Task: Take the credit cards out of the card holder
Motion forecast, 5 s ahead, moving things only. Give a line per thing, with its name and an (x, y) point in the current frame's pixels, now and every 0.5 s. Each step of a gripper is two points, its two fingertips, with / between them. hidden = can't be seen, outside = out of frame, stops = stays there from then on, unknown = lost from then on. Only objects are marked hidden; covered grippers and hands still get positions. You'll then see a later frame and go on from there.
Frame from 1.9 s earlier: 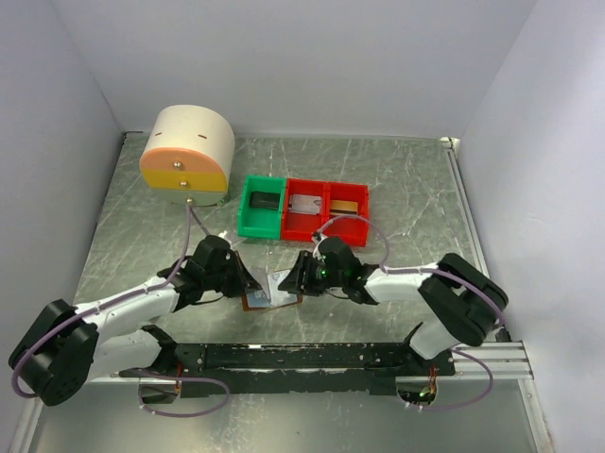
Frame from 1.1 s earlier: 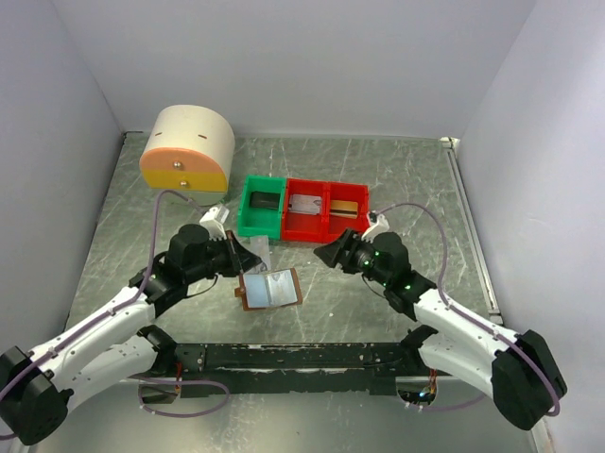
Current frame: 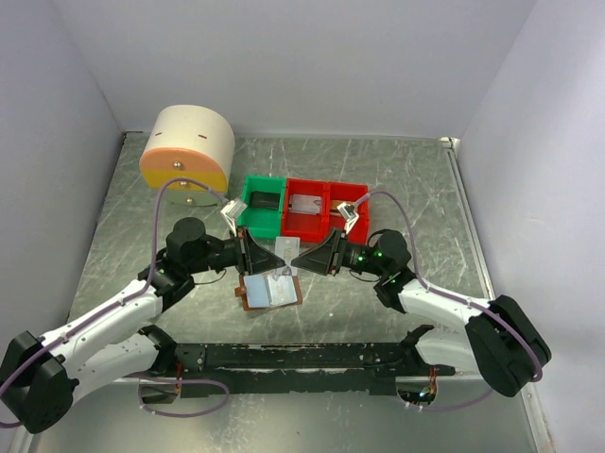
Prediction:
silver-white credit card: (286, 256) (289, 256) (291, 254) (292, 253) (294, 246) (298, 235) (298, 233) (289, 217) (294, 209) (299, 207) (301, 205)
robot's left gripper: (284, 263)/(284, 263) (286, 264)/(286, 264) (284, 261)/(286, 263) (285, 263)/(285, 263) (285, 262)/(286, 263) (252, 244)/(272, 250) (206, 233)/(237, 233) (182, 239)/(214, 232) (170, 228)/(203, 223) stops
robot's right gripper: (291, 261)/(292, 259) (289, 259)/(289, 258) (291, 255)/(291, 255) (291, 254)/(291, 253) (291, 253)/(291, 253) (302, 232)/(303, 232) (298, 241)/(299, 241) (301, 220)/(302, 219) (307, 209)/(308, 208) (305, 197)/(305, 196) (308, 190)/(308, 190)

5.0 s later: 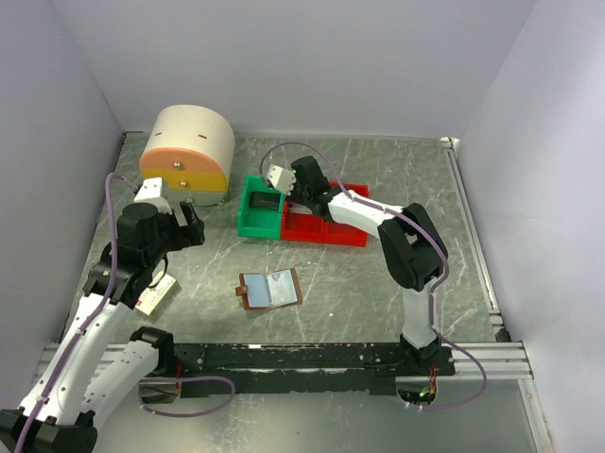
robot's right gripper: (308, 191)/(308, 190) (307, 197)/(307, 196) (308, 204)/(311, 196) (307, 207)/(312, 196) (304, 208)/(309, 196) (304, 202)/(310, 190) (304, 206)/(310, 194) (297, 186)/(302, 182) (296, 216)/(297, 215) (302, 215)/(303, 215) (300, 211)/(301, 211)

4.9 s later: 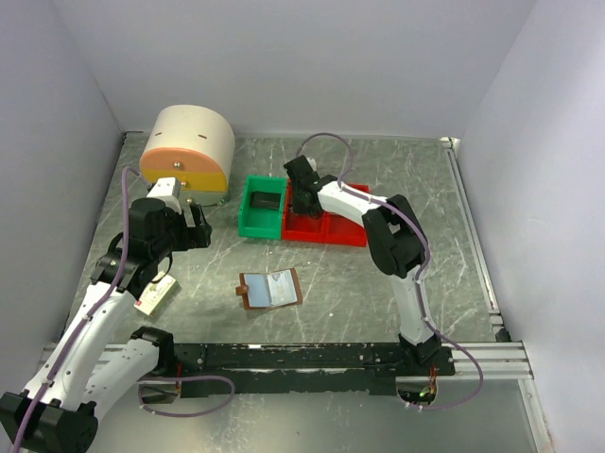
robot's left gripper: (178, 229)/(210, 228) (179, 229)/(211, 228) (185, 233)/(216, 232) (206, 253)/(231, 247) (223, 280)/(244, 274) (228, 287)/(250, 281) (237, 296)/(252, 292) (243, 297)/(247, 295) stops
robot's right gripper: (301, 212)/(302, 212) (298, 207)/(303, 207) (303, 198)/(316, 200) (282, 261)/(292, 260) (285, 269)/(296, 267) (286, 269)/(296, 268) (282, 273)/(291, 272) (282, 279)/(291, 278) (286, 282)/(295, 280) (288, 277)/(298, 275) (283, 281)/(291, 279)

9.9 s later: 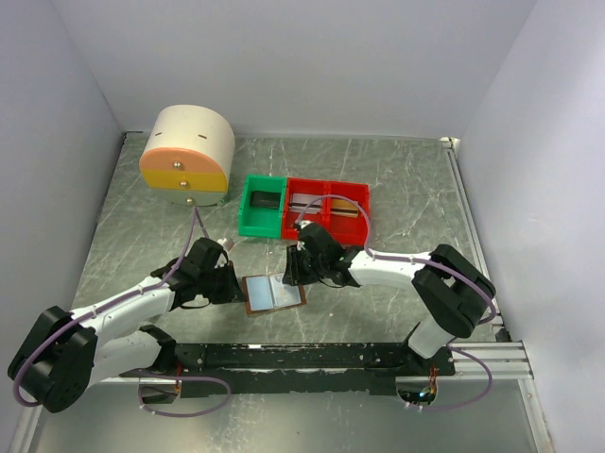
robot's left gripper: (244, 299)/(245, 299) (244, 299)/(245, 299) (244, 299)/(245, 299) (244, 299)/(245, 299) (242, 302)/(243, 302) (243, 302)/(244, 302) (244, 300)/(245, 300) (234, 289)/(241, 287) (223, 283)/(239, 279) (244, 286)/(254, 285) (236, 298)/(242, 297)
robot's right gripper: (283, 281)/(290, 280) (283, 279)/(291, 278) (282, 280)/(290, 278) (280, 279)/(288, 277) (274, 281)/(282, 280) (265, 278)/(272, 277) (256, 286)/(262, 285) (258, 279)/(265, 277) (265, 276)/(273, 275) (266, 275)/(273, 274) (254, 285)/(261, 285)

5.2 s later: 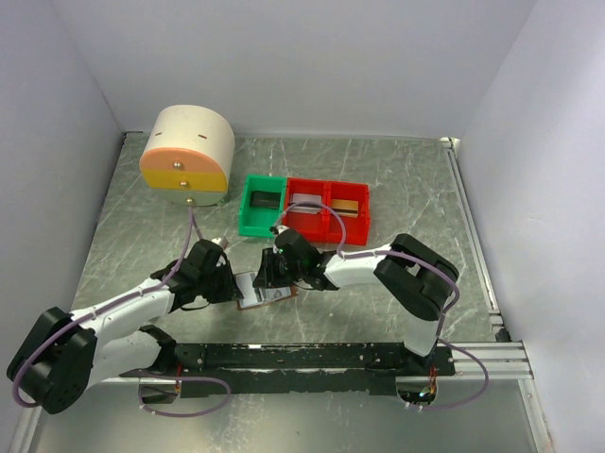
robot's right gripper: (254, 285)/(260, 284) (255, 284)/(261, 283) (258, 285)/(260, 285) (260, 288)/(261, 288) (258, 288)/(262, 288) (257, 287)/(262, 286) (256, 286)/(262, 285) (259, 286)/(260, 286) (263, 287)/(264, 287) stops

